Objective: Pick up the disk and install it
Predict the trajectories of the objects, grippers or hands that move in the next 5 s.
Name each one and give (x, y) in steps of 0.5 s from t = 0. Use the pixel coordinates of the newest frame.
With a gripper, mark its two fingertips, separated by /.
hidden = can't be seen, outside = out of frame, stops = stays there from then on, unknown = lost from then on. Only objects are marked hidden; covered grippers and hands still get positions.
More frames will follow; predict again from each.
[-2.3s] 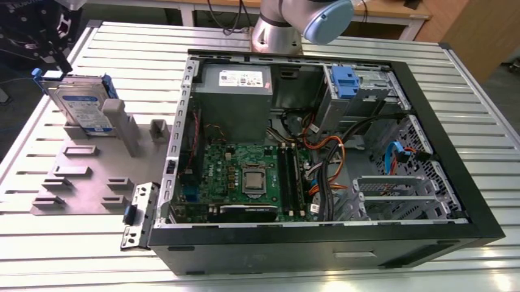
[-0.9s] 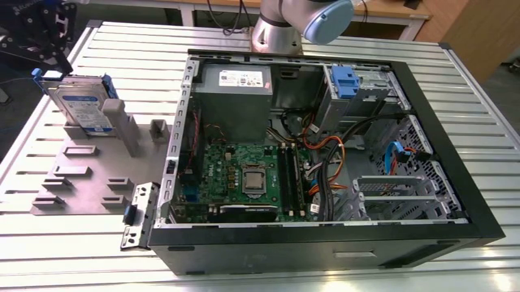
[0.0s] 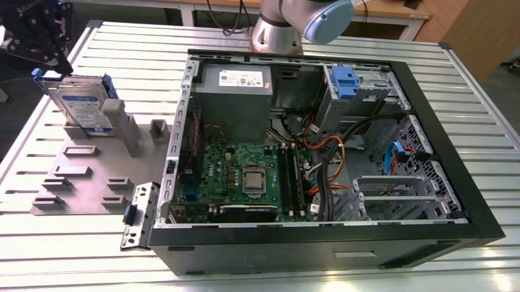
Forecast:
gripper: (69, 74)/(69, 74) (69, 74)/(69, 74) (69, 74)/(69, 74) (71, 74)/(71, 75) (73, 76)/(72, 76) (74, 76)/(74, 77) (74, 76)/(74, 77) (76, 75)/(72, 79) (80, 70)/(68, 82) stops

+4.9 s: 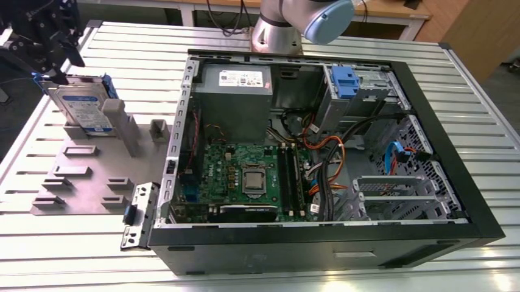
gripper: (81, 68)/(66, 84) (80, 68)/(67, 85) (80, 70)/(69, 87) (79, 71)/(69, 88) (79, 71)/(69, 88) (80, 72)/(70, 89) (80, 73)/(71, 90) (82, 75)/(72, 93) (84, 79)/(75, 96) stops

